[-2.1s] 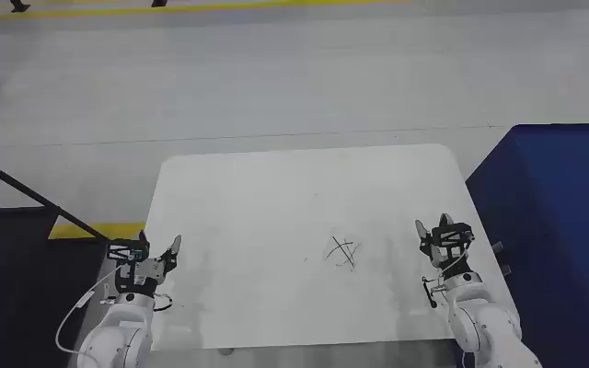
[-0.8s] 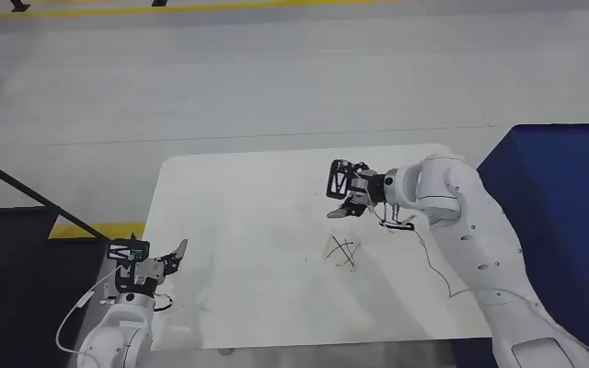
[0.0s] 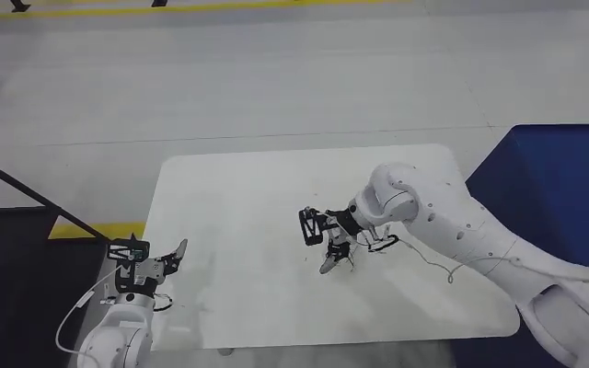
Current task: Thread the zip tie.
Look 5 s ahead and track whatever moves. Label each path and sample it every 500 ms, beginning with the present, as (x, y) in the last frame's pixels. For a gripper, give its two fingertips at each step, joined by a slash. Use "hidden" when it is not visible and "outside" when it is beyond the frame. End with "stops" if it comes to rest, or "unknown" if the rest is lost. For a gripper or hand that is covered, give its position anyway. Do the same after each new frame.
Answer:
black zip tie: hidden (340, 247) (340, 247) (340, 247) (340, 247) (336, 250) (322, 261) (321, 263) (321, 263) (319, 263) hidden
black zip tie: (343, 251) (343, 251) (343, 251) (343, 251) (343, 251) (339, 254) (322, 266) stops
black zip tie: (349, 251) (349, 251) (349, 251) (349, 251) (349, 251) (345, 253) (329, 261) (329, 261) (328, 262) (325, 263) (321, 266)
robot's right gripper: (324, 275)/(310, 222) (332, 259)/(321, 207) (343, 256)/(337, 236) (341, 259)/(336, 243) (338, 258)/(334, 243) (338, 258)/(334, 243) (320, 257)/(320, 256) (321, 264)/(321, 263) (321, 269)/(316, 256) (315, 262)/(314, 261) (309, 266)/(309, 266)

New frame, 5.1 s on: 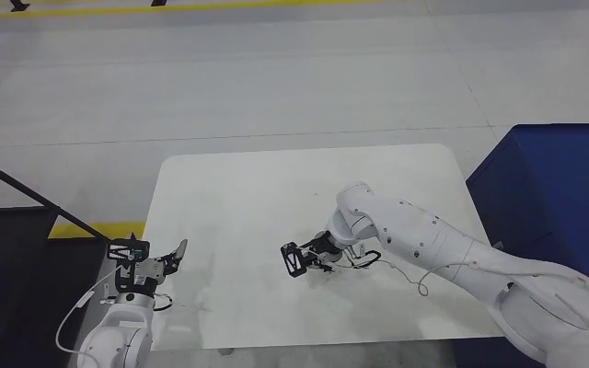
robot's right gripper: (310, 268)/(310, 268) (312, 274)/(312, 273) (319, 271)/(315, 260) (317, 271)/(312, 258) (309, 268)/(306, 259) (302, 265)/(302, 265) (298, 278)/(297, 278) (301, 287)/(294, 269) stops

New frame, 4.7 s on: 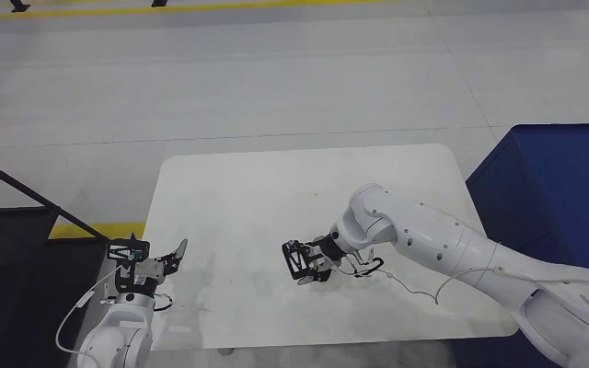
robot's left gripper: (132, 234)/(191, 241) (148, 233)/(176, 237) (133, 235)/(186, 242) stops
robot's right gripper: (301, 288)/(293, 269) (308, 268)/(307, 268) (317, 268)/(317, 267) (307, 273)/(304, 263) (300, 271)/(299, 270) (294, 271)/(294, 270) (315, 275)/(315, 274) (305, 273)/(304, 267) (298, 276)/(296, 267) (293, 272)/(293, 271) (294, 270)/(293, 269)

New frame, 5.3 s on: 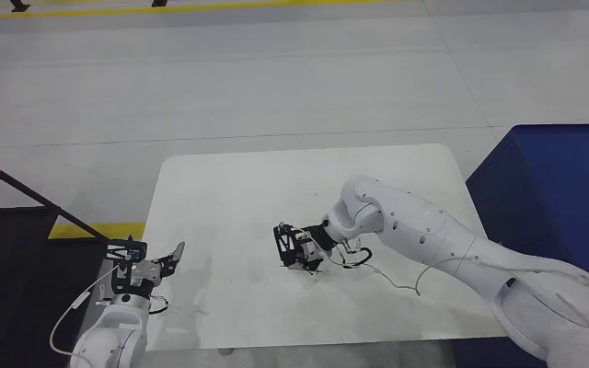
black zip tie: (295, 267) (295, 244) (304, 247) (306, 245) (294, 247) (279, 250) (276, 250) (276, 248) (273, 246) (268, 240) (275, 242)
robot's left gripper: (129, 236)/(188, 244) (159, 249)/(210, 258) (196, 279)/(234, 292) (239, 296)/(212, 282) (273, 275)/(236, 279) (279, 270)/(255, 276) (277, 269)/(274, 269) (275, 267)/(275, 267) (240, 242)/(239, 243) (269, 250)/(270, 251) (270, 257)/(270, 257)
robot's right gripper: (289, 270)/(289, 269) (287, 243)/(287, 242) (294, 238)/(294, 238) (306, 235)/(306, 235) (295, 233)/(295, 233) (274, 242)/(274, 242) (277, 240)/(277, 240) (282, 241)/(281, 236) (309, 227)/(299, 216) (326, 223)/(308, 231) (336, 227)/(318, 260)

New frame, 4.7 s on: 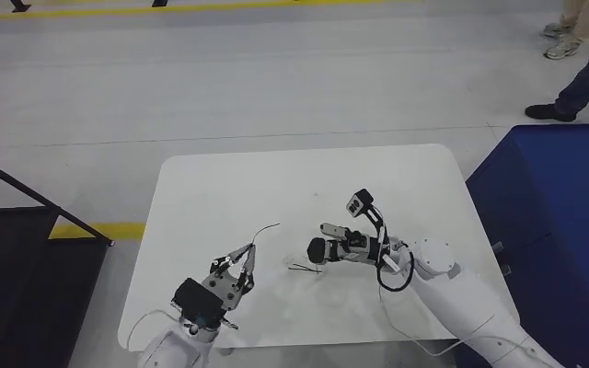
black zip tie: (260, 231) (285, 249) (298, 259) (304, 263) (306, 264) (308, 264) (306, 260) (314, 258) (318, 256) (310, 259) (307, 270)
robot's left gripper: (255, 242)/(256, 243) (268, 255)/(268, 255) (287, 266)/(288, 267) (288, 268)/(289, 268) (288, 267)/(288, 267) (291, 269)/(291, 270) (273, 261)/(288, 271) (252, 261)/(290, 282) (258, 253)/(299, 298) stops
robot's right gripper: (324, 226)/(308, 251) (331, 235)/(314, 271) (313, 236)/(302, 273) (295, 254)/(293, 266) (293, 259)/(292, 268) (293, 264)/(293, 265) (296, 261)/(296, 261) (301, 256)/(301, 256) (311, 254)/(311, 254) (289, 271)/(289, 271) (292, 272)/(292, 272)

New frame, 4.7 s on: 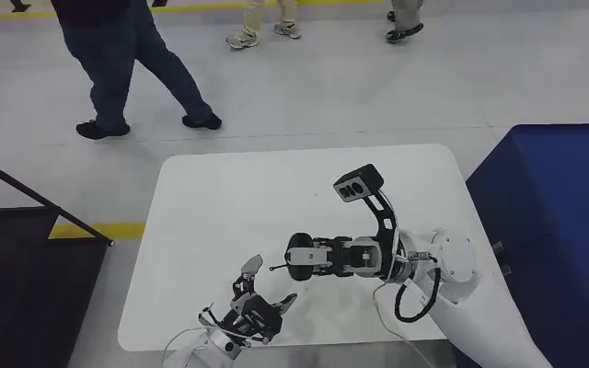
black zip tie: (303, 260) (309, 277) (316, 293) (326, 304) (332, 313) (323, 345) (341, 285) (380, 203) (392, 203) stops
robot's left gripper: (257, 253)/(299, 297) (257, 253)/(299, 297) (257, 253)/(299, 297) (257, 253)/(299, 297) (257, 253)/(299, 297) (257, 253)/(299, 297) (257, 253)/(299, 297) (257, 253)/(299, 297) (277, 251)/(311, 300) (335, 236)/(355, 291) (308, 212)/(330, 266)
robot's right gripper: (286, 257)/(286, 257) (323, 293)/(322, 292) (296, 328)/(296, 326) (311, 304)/(310, 304) (312, 303)/(311, 304) (303, 341)/(302, 340) (291, 229)/(291, 229) (381, 197)/(381, 197) stops

